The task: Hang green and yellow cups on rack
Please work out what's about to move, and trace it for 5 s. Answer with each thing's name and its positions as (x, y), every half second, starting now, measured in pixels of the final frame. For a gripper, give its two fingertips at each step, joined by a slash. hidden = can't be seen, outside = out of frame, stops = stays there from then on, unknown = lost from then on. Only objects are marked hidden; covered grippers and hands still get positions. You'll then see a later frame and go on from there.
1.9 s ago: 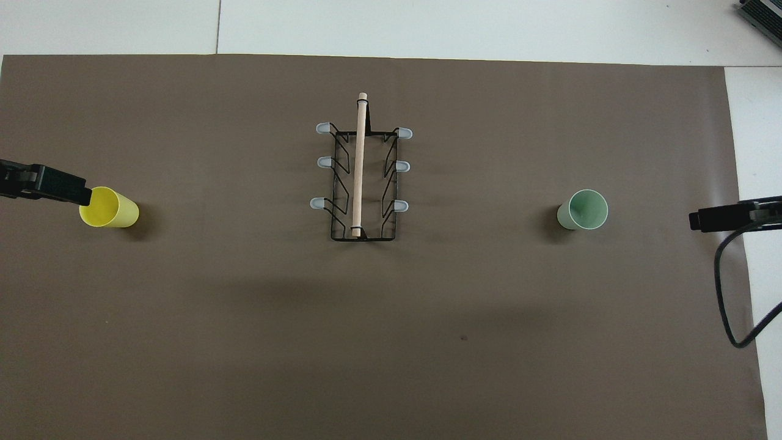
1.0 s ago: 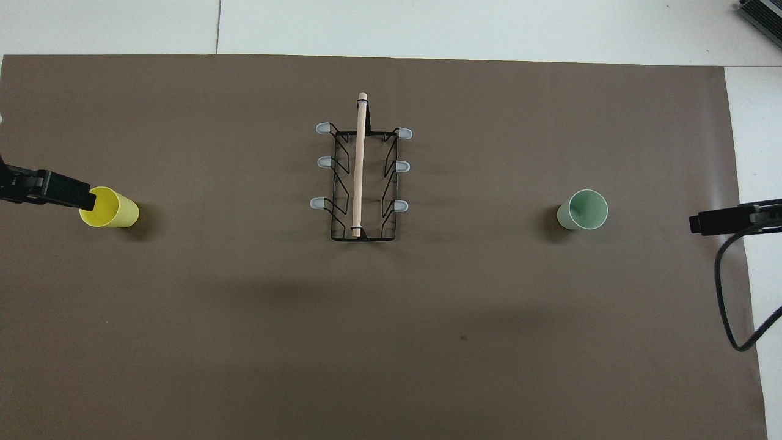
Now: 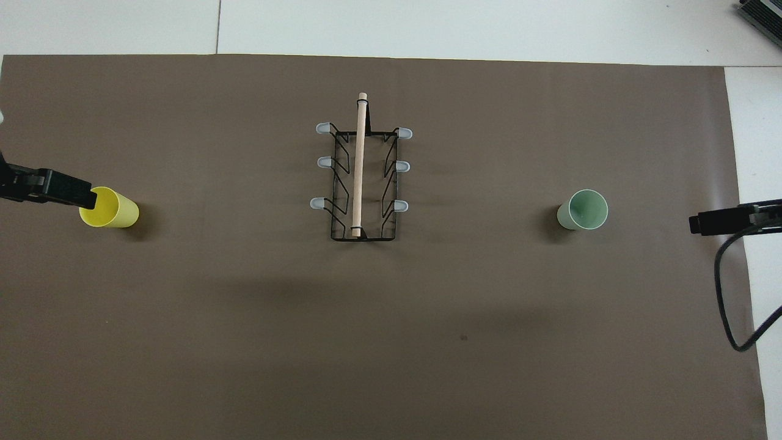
robot's left gripper: (87, 198)/(21, 193) (72, 161)/(10, 163) (65, 146)/(13, 170) (67, 134)/(32, 174) (60, 132)/(42, 178) (56, 148)/(45, 195) (60, 159)/(54, 205) (71, 185)/(71, 230) (78, 185)/(88, 228) (99, 191)/(109, 232) (106, 191)/(116, 232)
robot's right gripper: (761, 217)/(696, 224) (759, 217)/(695, 224) (732, 210)/(672, 216) (693, 199)/(639, 204) (665, 188)/(615, 193) (639, 179)/(593, 185) (611, 168)/(566, 175) (605, 177)/(561, 193) (609, 184)/(567, 206) (599, 197)/(560, 225) (608, 198)/(576, 234)

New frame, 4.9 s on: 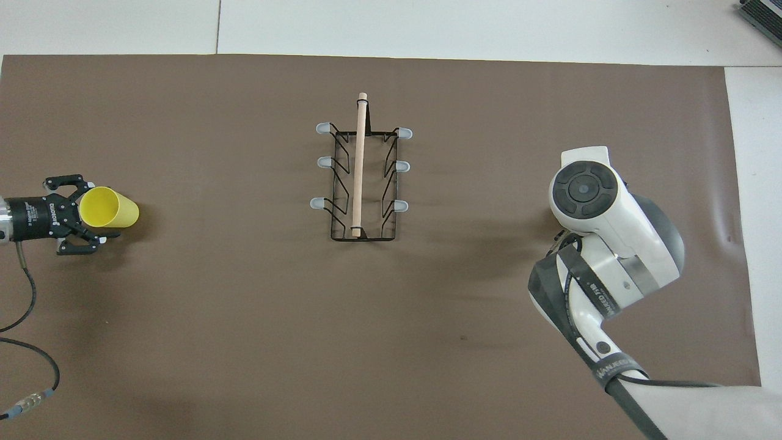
yellow cup: (109, 208) (109, 208) (110, 206) (99, 194) (87, 179) (70, 169) (71, 165) (99, 155) (144, 145) (189, 138) (219, 131)
robot's left gripper: (106, 191)/(116, 231) (113, 194)/(122, 235) (118, 196)/(125, 232) (116, 191)/(124, 219) (97, 160)/(106, 191) (76, 150)/(82, 184) (83, 145)/(83, 181) (96, 136)/(91, 173) (138, 119)/(130, 156) (178, 111)/(169, 148) (211, 103)/(202, 141)
robot's right gripper: (608, 199)/(575, 233) (615, 200)/(586, 238) (617, 202)/(595, 242) (597, 202)/(584, 244) (605, 201)/(592, 244) (610, 180)/(602, 225) (607, 177)/(603, 222) (602, 183)/(598, 228) (600, 175)/(597, 220) (592, 178)/(589, 223) (590, 180)/(587, 224)

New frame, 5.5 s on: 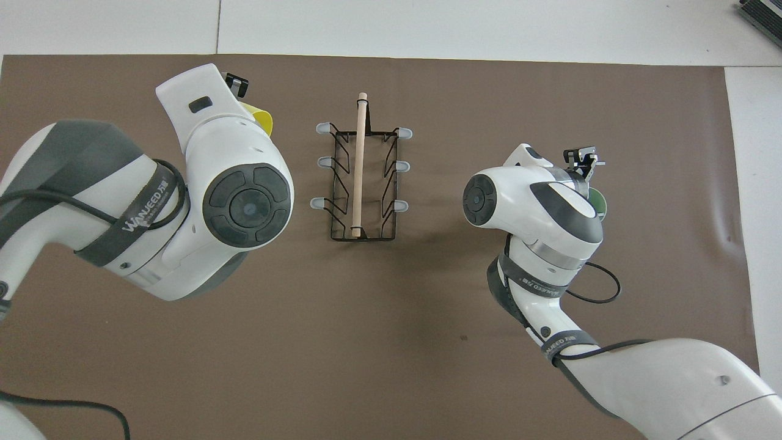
yellow cup: (246, 123) (249, 116) (243, 122) (249, 138) (270, 161) (288, 175) (303, 188) (318, 200) (323, 205) stops
robot's left gripper: (220, 93)/(209, 132) (234, 87)/(218, 124) (232, 101)/(212, 135) (241, 114)/(220, 145) (270, 139)/(247, 166) (292, 155)/(267, 180) (309, 175)/(283, 197) (329, 181)/(292, 210) (329, 176)/(288, 208) (288, 138)/(244, 175) (259, 112)/(210, 146)
robot's right gripper: (599, 163)/(599, 210) (595, 172)/(593, 218) (598, 174)/(595, 220) (619, 170)/(614, 217) (645, 165)/(640, 213) (646, 165)/(641, 213) (646, 165)/(641, 213) (642, 164)/(637, 213) (628, 174)/(623, 221) (605, 184)/(599, 230) (591, 189)/(584, 233)

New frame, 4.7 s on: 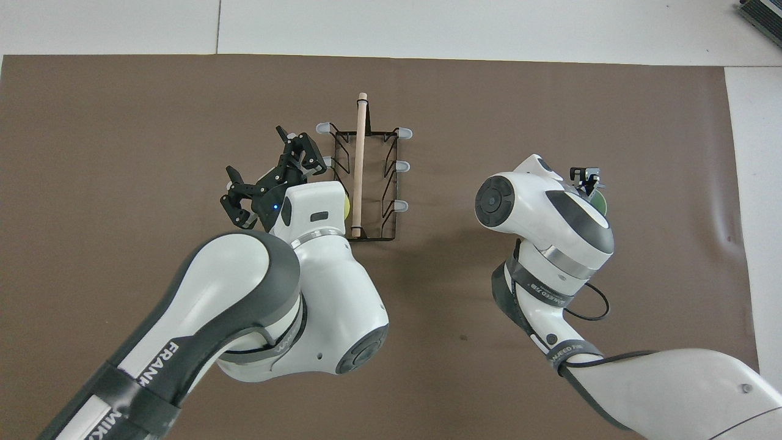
green cup: (582, 207) (582, 206) (584, 203) (585, 204) (585, 204) (585, 204) (585, 204) (585, 204) (587, 204) (597, 203) (600, 204)
robot's left gripper: (276, 130)/(232, 167) (247, 106)/(197, 137) (219, 104)/(165, 130) (192, 105)/(136, 129) (148, 129)/(88, 138) (115, 146)/(51, 144) (104, 168)/(41, 160) (104, 188)/(44, 180) (82, 185)/(21, 173) (77, 195)/(14, 180) (87, 202)/(25, 188)
robot's right gripper: (600, 186)/(593, 231) (585, 190)/(578, 233) (581, 189)/(575, 233) (583, 187)/(580, 232) (590, 176)/(590, 221) (582, 177)/(582, 221) (574, 178)/(574, 221) (568, 183)/(568, 224) (582, 184)/(584, 225) (588, 184)/(590, 225) (591, 189)/(592, 220)

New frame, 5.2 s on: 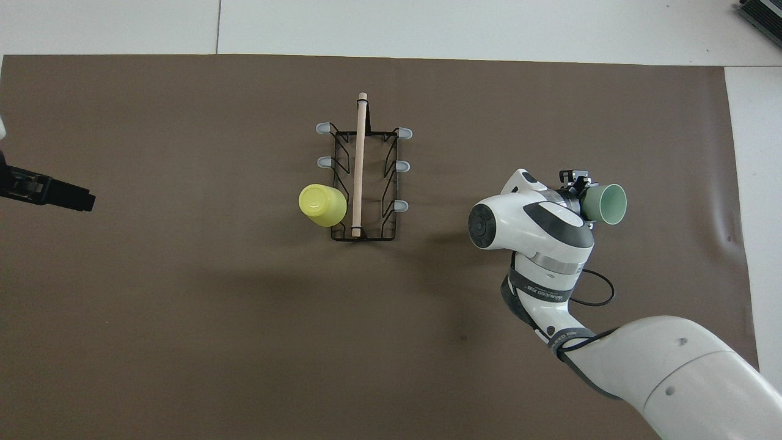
green cup: (601, 204) (614, 194) hidden hidden (561, 163) (542, 151) (523, 139) (477, 135) (443, 142) (427, 154) (415, 171)
robot's right gripper: (593, 184)/(594, 216) (608, 175)/(607, 204) (622, 162)/(614, 193) (593, 159)/(580, 189) (561, 147)/(544, 175) (531, 130)/(514, 157) (503, 118)/(486, 144) (461, 109)/(441, 133) (429, 118)/(407, 141) (413, 132)/(390, 154) (412, 144)/(390, 165)

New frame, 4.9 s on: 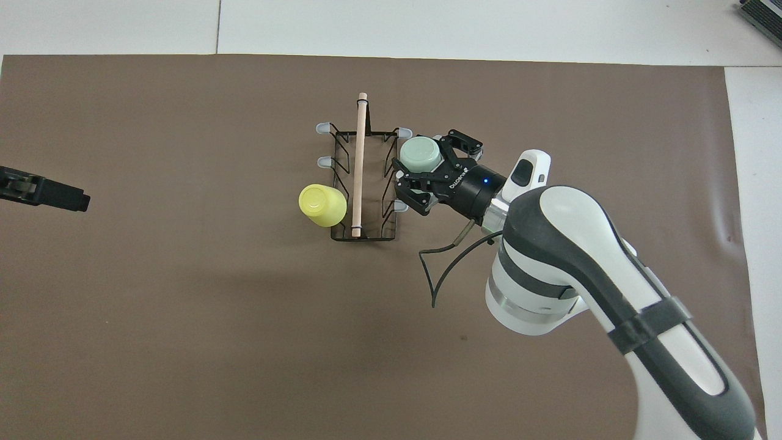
green cup: (423, 165) (398, 186) (395, 190) (396, 192) (397, 194) (395, 201) (395, 208) stops
robot's right gripper: (414, 141)/(392, 162) (384, 166)/(362, 186) (387, 166)/(365, 187) (391, 166)/(369, 187) (388, 171)/(367, 192) (395, 170)/(366, 197) (403, 170)/(369, 201) (413, 168)/(377, 198) (421, 161)/(385, 193) (442, 144)/(406, 180) (466, 128)/(434, 169)

